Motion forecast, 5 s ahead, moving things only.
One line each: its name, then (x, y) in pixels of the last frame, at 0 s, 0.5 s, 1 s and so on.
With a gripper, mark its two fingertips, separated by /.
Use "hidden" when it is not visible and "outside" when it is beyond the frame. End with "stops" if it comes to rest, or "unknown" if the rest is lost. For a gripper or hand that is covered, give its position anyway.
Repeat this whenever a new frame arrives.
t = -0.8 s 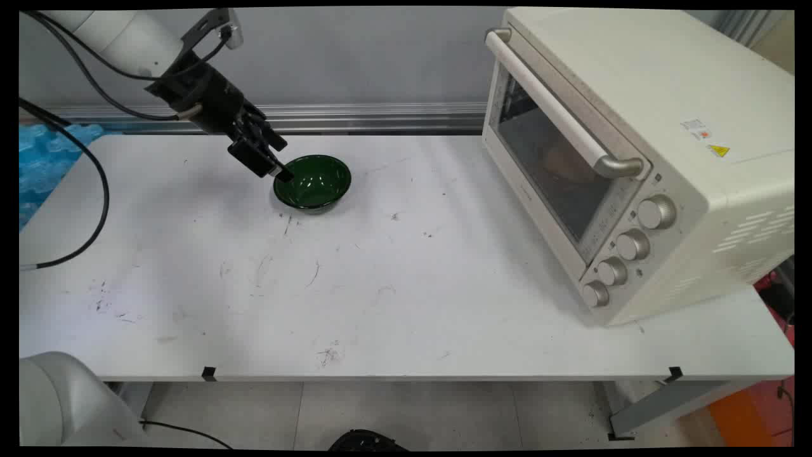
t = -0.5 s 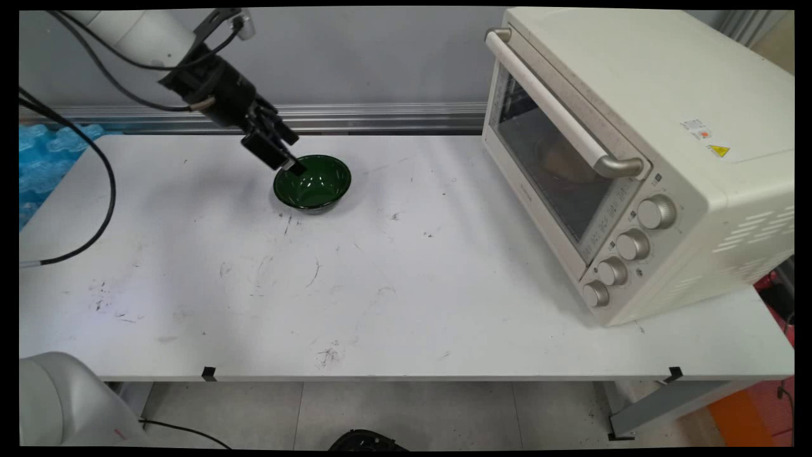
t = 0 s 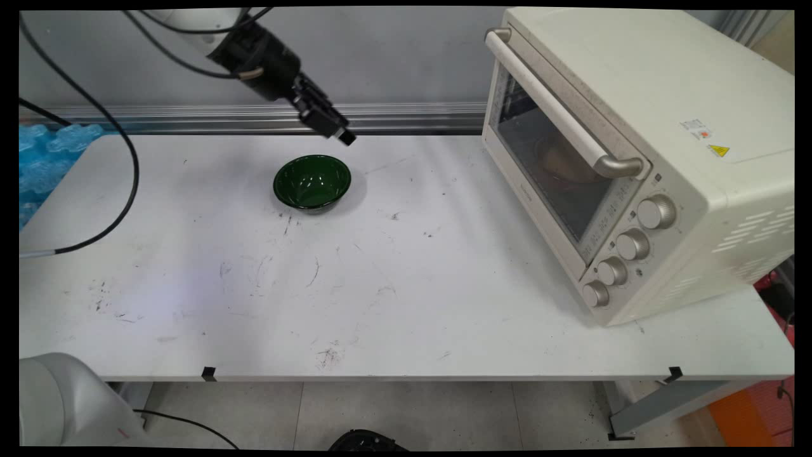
black robot gripper: (348, 142)/(353, 137) (398, 104)/(403, 98) (447, 83)/(452, 77) (496, 62)/(501, 57) (521, 61)/(527, 56) (540, 65)/(546, 59) (550, 71)/(555, 64) (550, 78)/(555, 71) (545, 82)/(550, 76) (536, 86)/(541, 80) (522, 93)/(527, 87)

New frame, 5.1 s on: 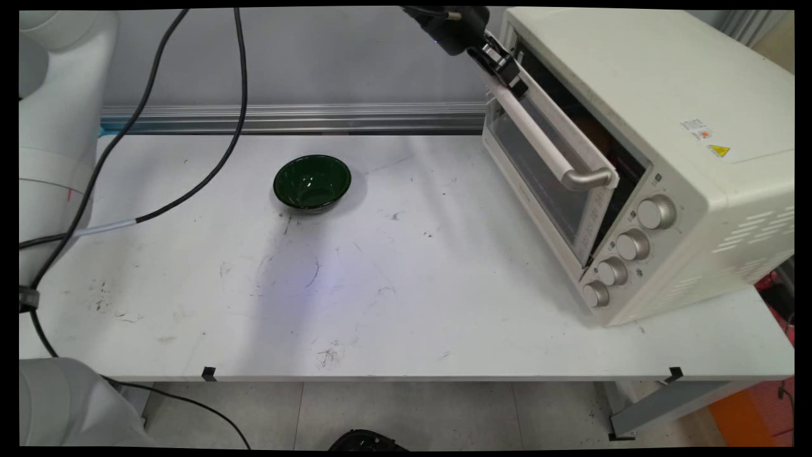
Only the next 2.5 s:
toaster oven door with handle: (538, 149) (530, 152) (520, 157) (511, 162) (503, 168) (499, 171)
black robot gripper: (520, 94)/(525, 88) (504, 102)/(509, 96) (487, 111)/(492, 105) (471, 120)/(476, 114) (457, 130)/(462, 124) (449, 136)/(454, 129)

